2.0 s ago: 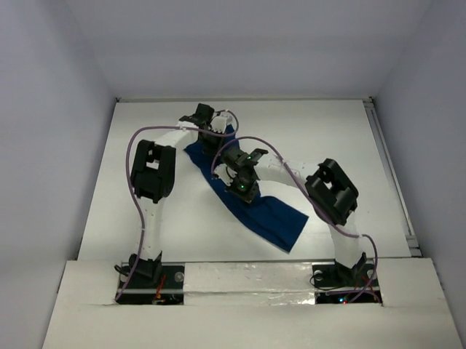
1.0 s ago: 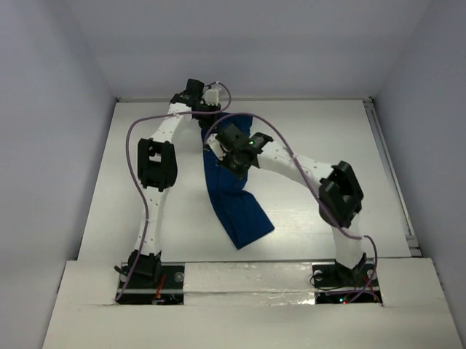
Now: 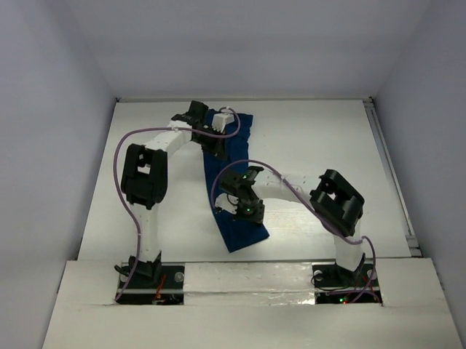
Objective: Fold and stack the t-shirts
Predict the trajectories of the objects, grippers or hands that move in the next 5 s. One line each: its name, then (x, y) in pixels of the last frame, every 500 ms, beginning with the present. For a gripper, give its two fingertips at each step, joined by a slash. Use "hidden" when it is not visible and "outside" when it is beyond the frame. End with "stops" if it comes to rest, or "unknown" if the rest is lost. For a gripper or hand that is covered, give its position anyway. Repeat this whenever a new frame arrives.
left gripper: (224, 160)/(226, 159) (227, 162)/(229, 160) (221, 160)/(224, 158) (216, 158)/(218, 156) (211, 155)/(213, 153) (206, 153)/(208, 151) (201, 151)/(202, 149) stops
right gripper: (246, 220)/(250, 221) (244, 223)/(249, 223) (239, 229)/(246, 229) (234, 236)/(243, 235) (229, 242)/(240, 241) (224, 249)/(237, 247) (219, 255)/(234, 253) stops

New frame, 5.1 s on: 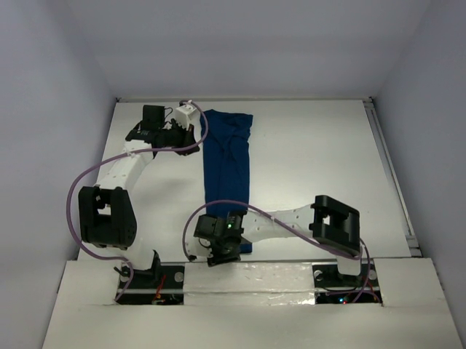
blue t-shirt with white cartoon print: (227, 181) (227, 181) (227, 181) (227, 181) (227, 181) (227, 176) (227, 169) (227, 164) (226, 159) (226, 157) (226, 155)
left gripper: (198, 151)/(199, 149) (199, 151)/(200, 149) (199, 151)/(200, 149) (199, 151)/(200, 149) (198, 151)/(200, 149) (198, 151)/(200, 149) (200, 152)/(202, 150) (201, 156)/(203, 153) (200, 155)/(201, 153) (200, 154)/(201, 152) (175, 134)/(177, 131)
right gripper: (218, 257)/(233, 254) (216, 254)/(233, 252) (218, 255)/(234, 253) (217, 255)/(232, 252) (219, 252)/(226, 250) (221, 229)/(224, 229) (222, 204)/(226, 204) (222, 188)/(225, 188) (217, 170)/(221, 170) (216, 161)/(220, 161) (224, 157)/(228, 157)

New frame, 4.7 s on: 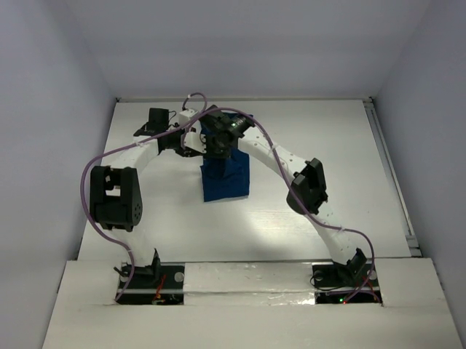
left gripper: (200, 154)/(202, 152) (159, 120)/(160, 118) (172, 121)/(173, 119) (166, 121)/(168, 119) (167, 124)/(168, 122) (168, 127)/(170, 125) stops
right gripper: (217, 159)/(221, 159) (229, 156)/(232, 156) (231, 156)/(234, 157) (224, 150)/(230, 152) (222, 146)/(233, 149) (221, 147)/(235, 151) (218, 173)/(234, 177) (220, 157)/(235, 161) (217, 164)/(232, 169) (216, 151)/(231, 156) (224, 144)/(237, 151)

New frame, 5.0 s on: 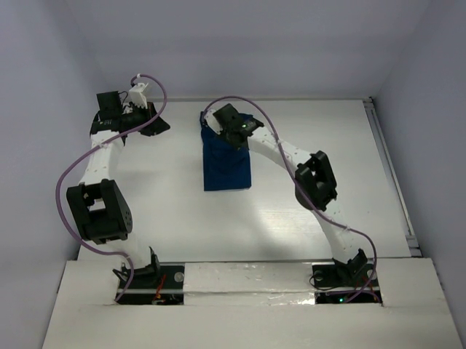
blue t-shirt with white cartoon print: (226, 151) (226, 151) (226, 154) (225, 183) (224, 196) stops
left gripper: (169, 129)/(170, 127) (169, 129)/(170, 127) (169, 128)/(170, 126) (168, 129)/(170, 126) (167, 130)/(168, 128) (166, 132)/(168, 130) (164, 133)/(166, 131) (164, 133)/(165, 131) (164, 134)/(166, 132) (173, 138)/(174, 136) (207, 157)/(209, 154)
right gripper: (224, 144)/(237, 151) (215, 159)/(229, 165) (216, 178)/(229, 185) (212, 210)/(228, 213) (211, 222)/(229, 223) (210, 243)/(229, 241) (212, 246)/(230, 244) (211, 250)/(229, 247) (208, 246)/(224, 244) (214, 245)/(220, 244) (220, 246)/(223, 245)

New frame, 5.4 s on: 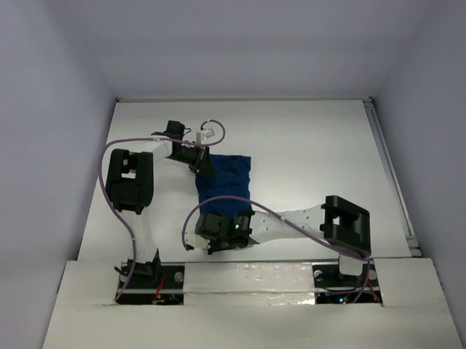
blue t-shirt with white cartoon print: (224, 198) (224, 196) (224, 188) (224, 181) (222, 176) (221, 171) (221, 163) stops
left gripper: (215, 178)/(217, 176) (217, 184)/(219, 182) (219, 187)/(222, 185) (217, 178)/(220, 177) (194, 141)/(195, 139) (181, 136)/(182, 134) (181, 142)/(182, 140) (185, 145)/(186, 143) (197, 151)/(198, 148) (184, 141)/(185, 139) (173, 134)/(174, 132)
right gripper: (221, 246)/(225, 245) (221, 239)/(225, 238) (219, 217)/(223, 217) (220, 194)/(223, 194) (216, 177)/(220, 177) (215, 163)/(219, 163) (215, 152)/(219, 153) (212, 148)/(228, 151) (218, 152)/(234, 157) (216, 163)/(232, 169) (214, 167)/(229, 173)

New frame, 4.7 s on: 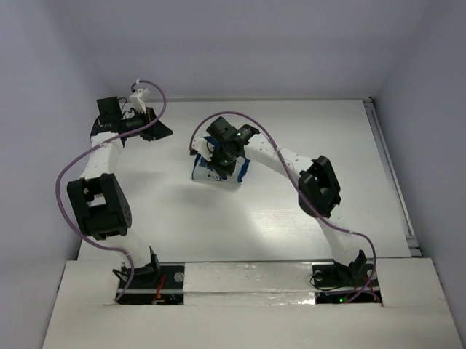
left gripper: (172, 134)/(173, 132) (174, 135)/(175, 132) (181, 139)/(183, 137) (196, 146)/(197, 144) (208, 154)/(210, 152) stops
right gripper: (213, 169)/(229, 175) (215, 165)/(229, 171) (214, 162)/(227, 170) (219, 158)/(233, 165) (233, 149)/(244, 157) (238, 149)/(247, 158) (241, 142)/(251, 151) (240, 147)/(248, 156) (239, 150)/(246, 159) stops

